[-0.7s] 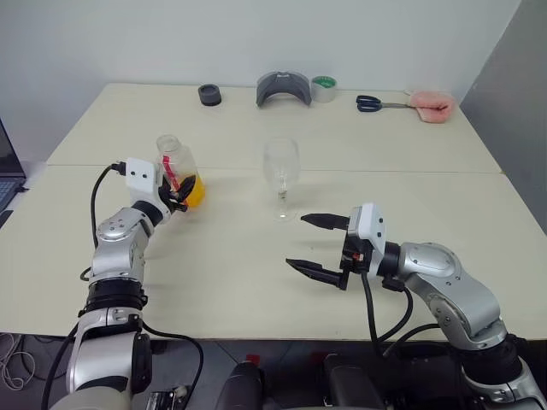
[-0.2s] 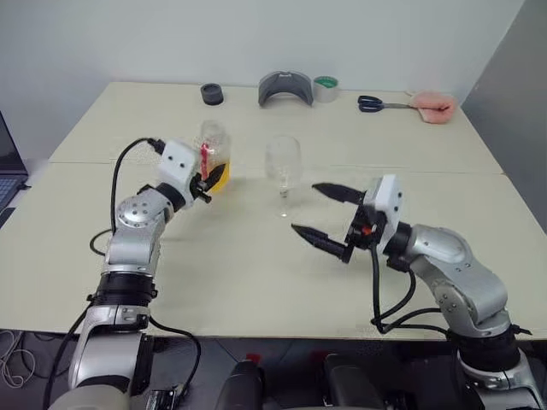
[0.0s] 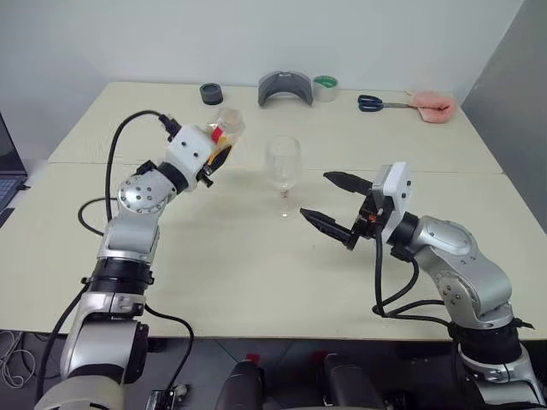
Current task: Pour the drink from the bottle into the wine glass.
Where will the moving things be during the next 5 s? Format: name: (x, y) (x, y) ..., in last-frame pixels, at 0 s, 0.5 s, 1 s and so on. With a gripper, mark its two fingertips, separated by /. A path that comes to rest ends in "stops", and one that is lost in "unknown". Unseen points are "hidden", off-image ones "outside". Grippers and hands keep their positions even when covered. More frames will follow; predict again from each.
clear juice bottle with red stripe: (219, 141) (231, 128) (240, 119) (243, 114) (243, 106) (244, 100) (242, 97) (239, 93) (238, 90) stops
left gripper: (232, 145)/(208, 129) (234, 120)/(222, 132) (239, 103)/(232, 132) (244, 96)/(235, 127) (245, 87)/(235, 119) (245, 81)/(234, 113) (243, 77)/(232, 110) (239, 73)/(228, 105) (238, 71)/(227, 103) stops
right gripper: (323, 174)/(300, 208) (342, 169)/(318, 200) (355, 166)/(330, 197) (354, 168)/(330, 200) (351, 172)/(327, 206) (349, 176)/(325, 210) (347, 176)/(323, 210) (342, 179)/(318, 212) (339, 182)/(316, 215) (338, 184)/(314, 218) (337, 185)/(314, 220)

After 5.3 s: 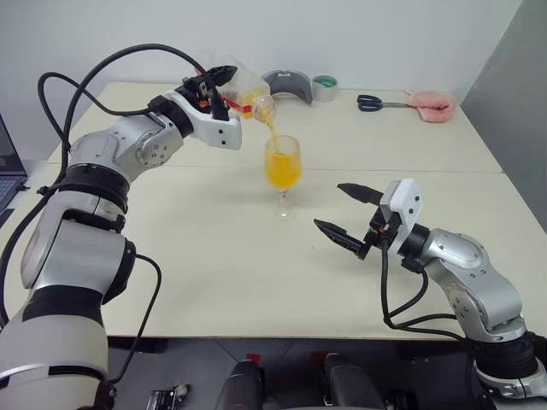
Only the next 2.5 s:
clear juice bottle with red stripe: (237, 87) (241, 90) (230, 102) (188, 149) (176, 175) (177, 181)
left gripper: (238, 67)/(226, 100) (240, 70)/(232, 102) (226, 89)/(228, 112) (201, 153)/(171, 151) (191, 178)/(160, 177) (196, 188)/(163, 185)
right gripper: (337, 185)/(314, 220) (335, 185)/(312, 219) (327, 184)/(304, 220) (306, 187)/(286, 225) (295, 192)/(276, 233) (294, 193)/(275, 233)

